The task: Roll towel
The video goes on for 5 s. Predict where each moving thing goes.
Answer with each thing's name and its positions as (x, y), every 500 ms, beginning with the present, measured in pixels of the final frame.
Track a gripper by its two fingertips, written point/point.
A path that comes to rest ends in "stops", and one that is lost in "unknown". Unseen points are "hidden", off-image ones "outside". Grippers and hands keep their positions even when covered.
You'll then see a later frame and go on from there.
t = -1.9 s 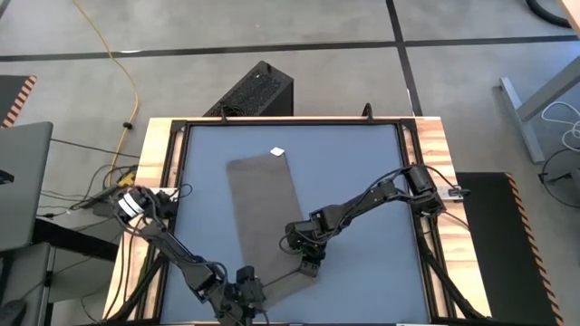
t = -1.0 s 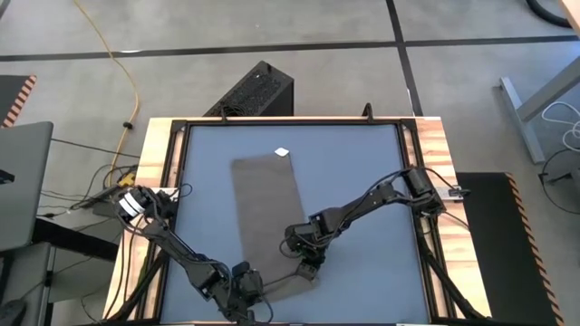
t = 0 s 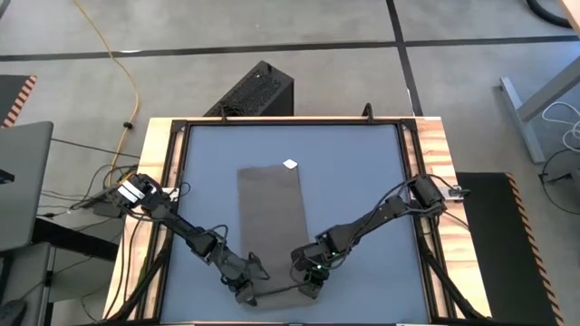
grey towel: (274, 236) (274, 236) (274, 236) (274, 236) (274, 235) (274, 235) (275, 235) (278, 236) (282, 238) (286, 239) (290, 240)
robot's left gripper: (248, 306)/(248, 306) (244, 303)/(244, 305) (263, 295)/(263, 297) (273, 302)/(273, 302) (268, 297)/(268, 297) (265, 298)/(265, 298) (266, 297)/(266, 297) (267, 297)/(267, 297) (266, 299)/(266, 299) (264, 306)/(264, 306) (269, 309)/(269, 309)
robot's right gripper: (315, 289)/(316, 288) (317, 286)/(318, 284) (314, 282)/(315, 280) (314, 281)/(315, 280) (310, 283)/(313, 279) (316, 281)/(321, 270) (325, 299)/(318, 285) (321, 296)/(313, 284) (315, 286)/(313, 281) (323, 299)/(322, 297) (323, 304)/(323, 303)

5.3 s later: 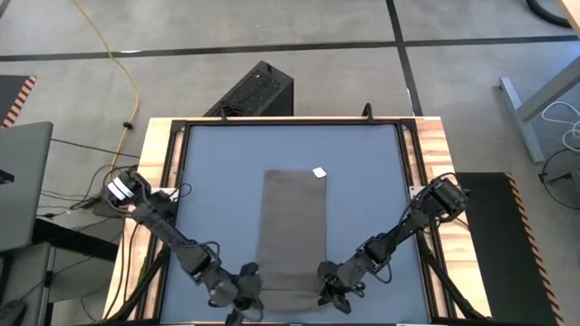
grey towel: (293, 241) (293, 241) (293, 241) (292, 242) (291, 246) (289, 251) (288, 254) (288, 252) (288, 250) (291, 248) (293, 247)
robot's left gripper: (263, 309)/(263, 309) (249, 310)/(249, 310) (251, 296)/(243, 306) (260, 291)/(255, 297) (254, 313)/(254, 313) (251, 317)/(251, 317) (241, 315)/(240, 319) (271, 307)/(271, 308) stops
robot's right gripper: (322, 303)/(322, 302) (321, 303)/(321, 301) (319, 302)/(319, 301) (319, 303)/(319, 301) (322, 305)/(322, 304) (327, 304)/(328, 303) (324, 297)/(325, 296) (318, 286)/(319, 285) (319, 289)/(321, 288) (322, 297)/(327, 294) (338, 285)/(342, 280)

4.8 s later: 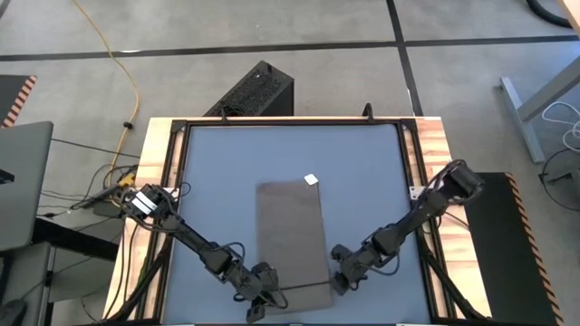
grey towel: (293, 247) (293, 247) (295, 244) (295, 244) (300, 247) (306, 250) (315, 254) stops
robot's left gripper: (273, 306)/(273, 306) (274, 305)/(274, 305) (277, 300)/(277, 300) (276, 301)/(276, 301) (276, 300)/(276, 300) (278, 302)/(278, 302) (288, 305)/(288, 305) (272, 304)/(272, 305) (279, 304)/(272, 315) (281, 294)/(276, 305) (273, 312)/(273, 312)
robot's right gripper: (333, 291)/(338, 286) (333, 300)/(330, 290) (331, 312)/(326, 302) (327, 302)/(323, 292) (328, 306)/(326, 296) (336, 309)/(336, 308) (340, 315)/(340, 314) (337, 310)/(337, 310) (337, 310)/(338, 309) (339, 310)/(339, 309) (346, 314)/(346, 313)

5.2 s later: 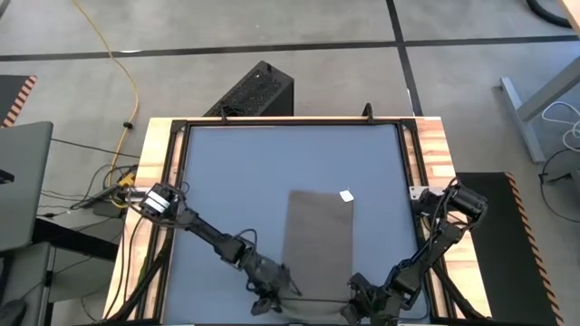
grey towel: (318, 257) (321, 255) (322, 249) (324, 239) (321, 222) (318, 213) (320, 219) (320, 222) (318, 223) stops
robot's left gripper: (277, 314)/(277, 314) (282, 301)/(282, 301) (287, 295)/(287, 295) (288, 284)/(288, 284) (297, 260)/(297, 260) (305, 250)/(305, 250) (299, 268)/(299, 268) (295, 273)/(295, 273) (292, 272)/(292, 272) (292, 271)/(292, 271) (287, 279)/(287, 279)
robot's right gripper: (346, 316)/(347, 316) (348, 314)/(348, 314) (352, 301)/(353, 300) (349, 286)/(350, 285) (351, 248)/(351, 247) (344, 249)/(344, 248) (346, 259)/(348, 256) (360, 268)/(361, 262) (346, 277)/(345, 266) (345, 281)/(344, 268) (346, 277)/(346, 276)

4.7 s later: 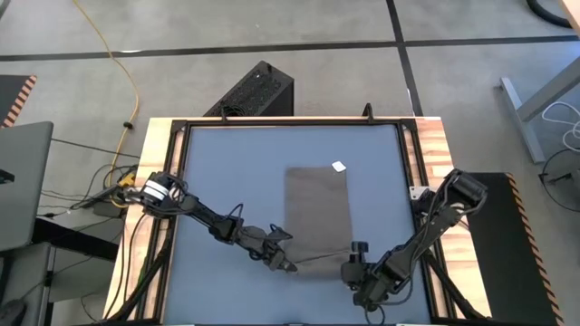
grey towel: (317, 223) (316, 228) (314, 233) (312, 232) (311, 230) (311, 229) (309, 231) (303, 237) (299, 239) stops
robot's left gripper: (291, 274)/(291, 274) (285, 284)/(285, 284) (283, 297)/(282, 299) (292, 287)/(292, 290) (293, 273)/(292, 286) (288, 273)/(288, 287) (285, 286)/(285, 289) (274, 297)/(274, 297) (272, 293)/(273, 297) (282, 279)/(283, 285) (293, 288)/(292, 295)
robot's right gripper: (345, 278)/(345, 266) (348, 282)/(348, 282) (340, 283)/(340, 282) (337, 278)/(337, 278) (334, 276)/(334, 276) (334, 275)/(334, 275) (337, 278)/(337, 277) (339, 279)/(339, 279) (336, 272)/(336, 272) stops

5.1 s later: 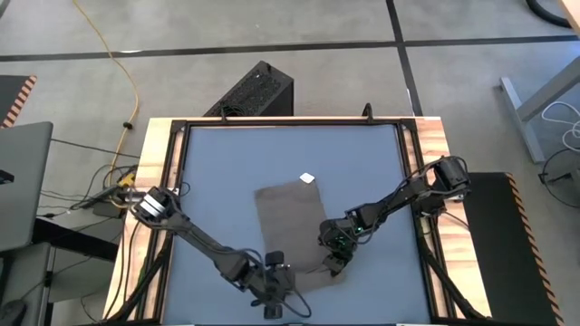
robot's left gripper: (292, 286)/(292, 294) (285, 280)/(286, 288) (283, 285)/(284, 292) (281, 287)/(282, 294) (281, 289)/(282, 296) (281, 289)/(282, 296) (281, 289)/(282, 296) (281, 289)/(283, 296) (281, 292)/(282, 299) (279, 295)/(281, 302) (293, 287)/(294, 294)
robot's right gripper: (334, 271)/(334, 271) (332, 272)/(334, 270) (336, 258)/(339, 254) (352, 287)/(348, 278) (339, 274)/(337, 266) (343, 283)/(337, 268) (338, 281)/(332, 264) (340, 281)/(334, 264) (342, 278)/(341, 276) stops

